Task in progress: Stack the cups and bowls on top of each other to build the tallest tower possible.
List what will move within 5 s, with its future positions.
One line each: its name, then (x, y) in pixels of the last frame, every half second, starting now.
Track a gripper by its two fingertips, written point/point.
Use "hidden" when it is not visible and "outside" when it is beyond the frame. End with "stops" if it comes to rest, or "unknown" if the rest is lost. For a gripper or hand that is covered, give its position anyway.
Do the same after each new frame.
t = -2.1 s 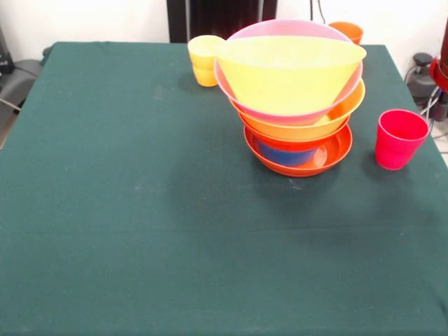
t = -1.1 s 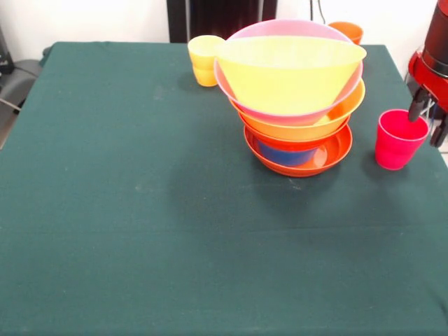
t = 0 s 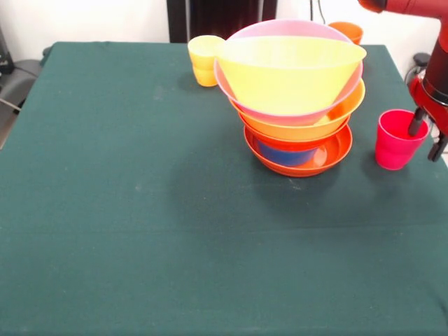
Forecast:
pink plastic cup: (400, 139) (410, 137) (408, 132) (409, 130) (412, 129) (413, 128) (426, 112) (447, 81) hidden hidden hidden
gripper: (430, 157)/(415, 138) (428, 158)/(414, 140) (427, 159)/(413, 140) (428, 162)/(415, 143) (428, 146)/(428, 145) (428, 145)/(428, 145) (441, 137)/(441, 137) outside outside outside outside

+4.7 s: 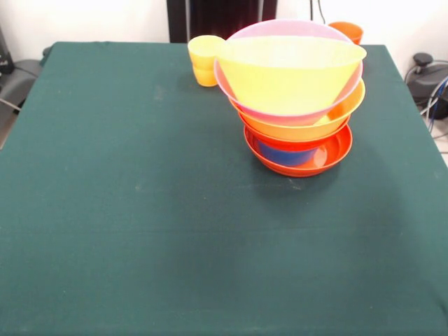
pink plastic cup: hidden (400, 0) (355, 0) (295, 0) (273, 8) (285, 20) (304, 28) (312, 31) (318, 34) (319, 44) (299, 69)
gripper: outside outside outside outside (280, 17)/(280, 17) (296, 32)/(296, 32) (320, 40)/(320, 40) (327, 43)/(327, 43) (334, 45)/(334, 45) (339, 46)/(339, 46) (347, 55)/(330, 37)

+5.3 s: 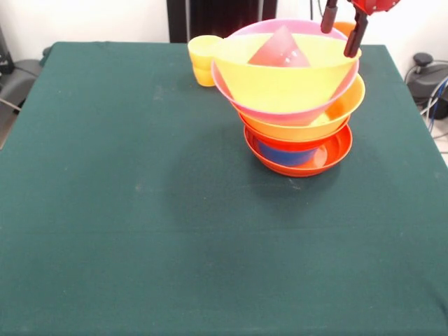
gripper: (347, 53)/(330, 34) (347, 47)/(330, 28) (348, 38)/(331, 19) (347, 30)/(331, 10) (351, 30)/(334, 10) (352, 30)/(335, 10) (352, 30)/(336, 10) (362, 29)/(345, 10) (378, 29)/(360, 9) (389, 45)/(370, 26) (405, 80)/(384, 62)

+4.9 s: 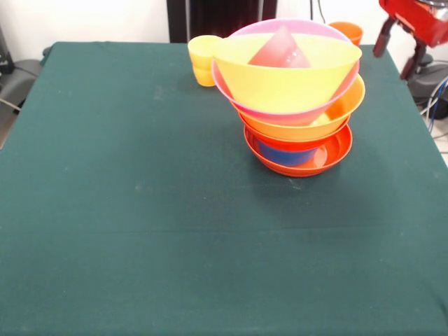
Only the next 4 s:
gripper: (404, 78)/(384, 60) (415, 99)/(396, 83) (410, 106)/(392, 89) (408, 108)/(390, 90) (404, 108)/(387, 90) (405, 106)/(388, 88) (407, 104)/(390, 86) (413, 98)/(395, 81) (444, 62)/(423, 44)

